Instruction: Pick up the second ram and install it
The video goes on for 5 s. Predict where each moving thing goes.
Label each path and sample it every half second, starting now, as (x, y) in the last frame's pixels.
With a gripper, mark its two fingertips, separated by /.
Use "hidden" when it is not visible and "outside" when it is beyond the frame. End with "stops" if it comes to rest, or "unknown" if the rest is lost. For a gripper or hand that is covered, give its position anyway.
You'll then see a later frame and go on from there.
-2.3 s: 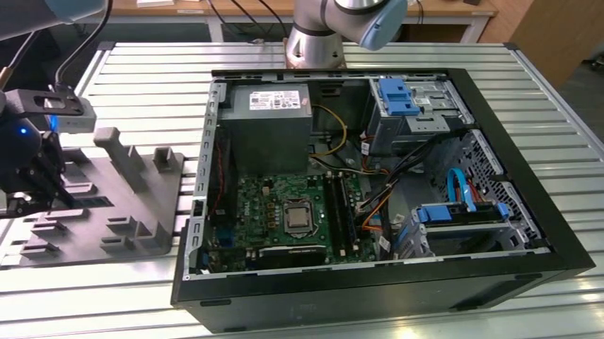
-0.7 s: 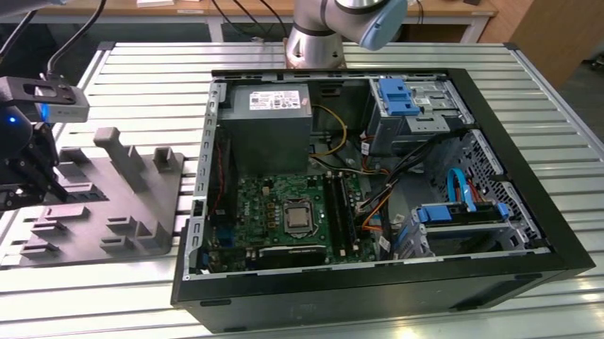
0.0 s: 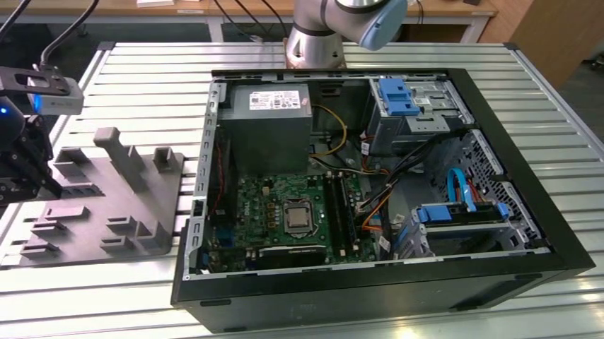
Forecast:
blue RAM stick: (49, 194) (46, 192) (43, 189) (40, 187) (36, 184) (33, 181) (30, 179) (27, 177) (24, 175) (20, 171) (15, 167)
gripper: (57, 206)/(56, 208) (54, 203)/(53, 205) (51, 200)/(50, 203) (48, 198)/(47, 201) (46, 196)/(45, 199) (43, 194)/(42, 197) (41, 192)/(40, 194) (38, 190)/(37, 192) (35, 187)/(34, 190) (31, 184)/(30, 187) (26, 180)/(25, 182)

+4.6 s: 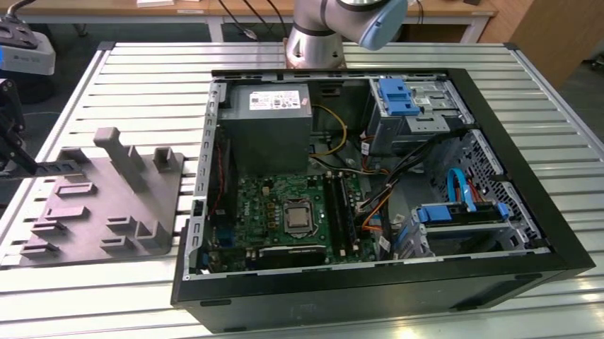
blue RAM stick: (19, 170) (13, 166) (7, 159) (0, 151) (0, 145) (0, 143) (0, 142) (7, 142) (19, 141) (31, 141) (42, 140)
gripper: (31, 183)/(29, 186) (25, 179)/(24, 181) (17, 172)/(16, 175) (8, 164)/(7, 167) (1, 158)/outside (1, 158)/outside (5, 157)/(4, 160) (19, 156)/(17, 158) (34, 154)/(32, 156) (46, 153)/(45, 155) (55, 152)/(54, 155)

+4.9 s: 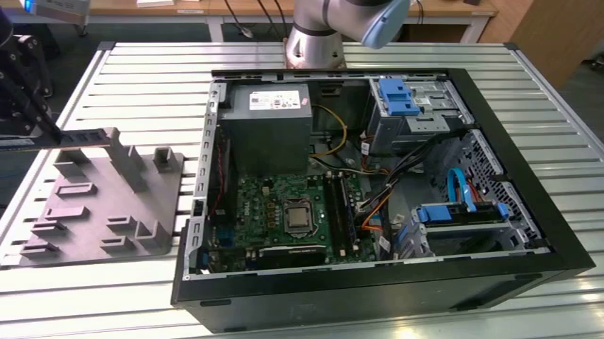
blue RAM stick: (40, 140) (49, 140) (59, 139) (69, 139) (78, 139) (89, 138) (99, 138) (108, 137) (116, 137) (124, 137) (132, 137)
gripper: (54, 152)/(52, 155) (63, 151)/(61, 154) (70, 151)/(69, 153) (78, 150)/(77, 153) (87, 149)/(86, 152) (97, 149)/(96, 151) (107, 148)/(106, 151) (115, 148)/(114, 150) (123, 147)/(122, 150) (131, 147)/(130, 149) (140, 146)/(139, 148)

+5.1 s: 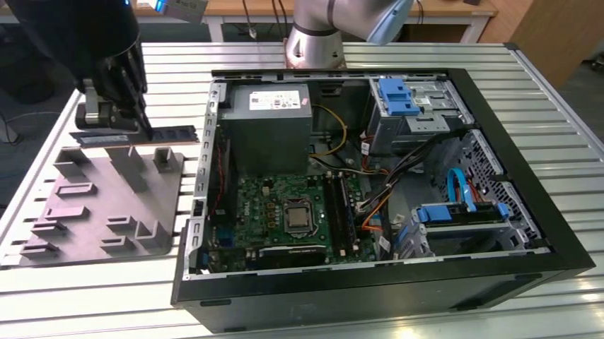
blue RAM stick: (134, 137) (144, 136) (154, 136) (164, 136) (173, 135) (182, 135) (192, 135) (201, 134) (211, 134) (221, 133) (230, 133)
gripper: (142, 146)/(141, 148) (153, 145)/(152, 147) (163, 144)/(163, 147) (172, 143)/(172, 146) (181, 143)/(181, 145) (190, 142)/(189, 145) (198, 141)/(198, 144) (208, 140)/(208, 143) (217, 140)/(217, 142) (227, 139)/(227, 142) (237, 138)/(237, 141)

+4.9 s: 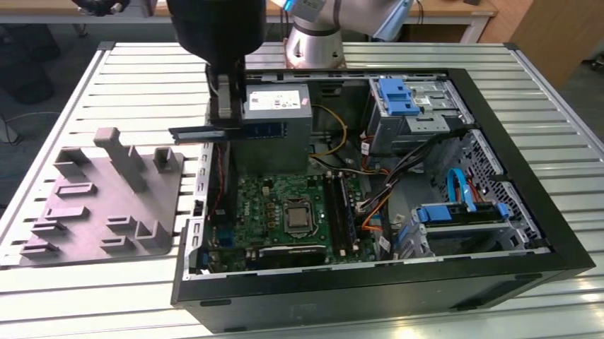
blue RAM stick: (228, 133) (239, 132) (249, 131) (259, 131) (271, 131) (283, 132) (295, 134) (305, 136) (308, 139) (310, 142) (312, 145)
gripper: (235, 138)/(235, 141) (245, 138)/(245, 140) (255, 137)/(255, 139) (266, 136)/(266, 139) (278, 136)/(279, 138) (292, 136)/(292, 138) (302, 137)/(302, 140) (311, 139)/(311, 141) (315, 141)/(316, 144) (318, 146)/(318, 148) (321, 150)/(321, 152)

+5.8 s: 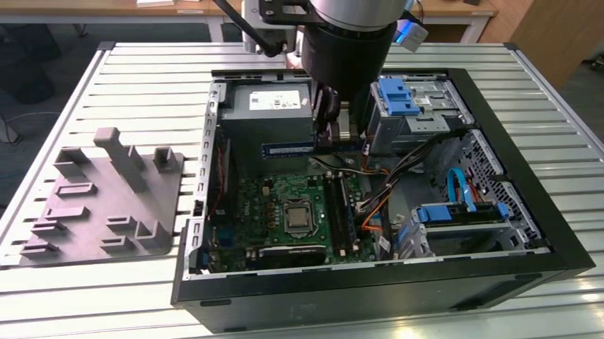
blue RAM stick: (314, 149) (315, 149) (316, 153) (316, 157) (317, 163) (318, 168) (319, 171) (319, 174) (319, 176) stops
gripper: (322, 151)/(323, 154) (322, 151)/(323, 154) (323, 155)/(323, 158) (324, 160)/(325, 162) (325, 166)/(325, 168) (326, 171)/(327, 174) (328, 174)/(328, 177) (328, 176)/(328, 178) (328, 178)/(328, 180) (328, 180)/(328, 183) (327, 184)/(328, 186)

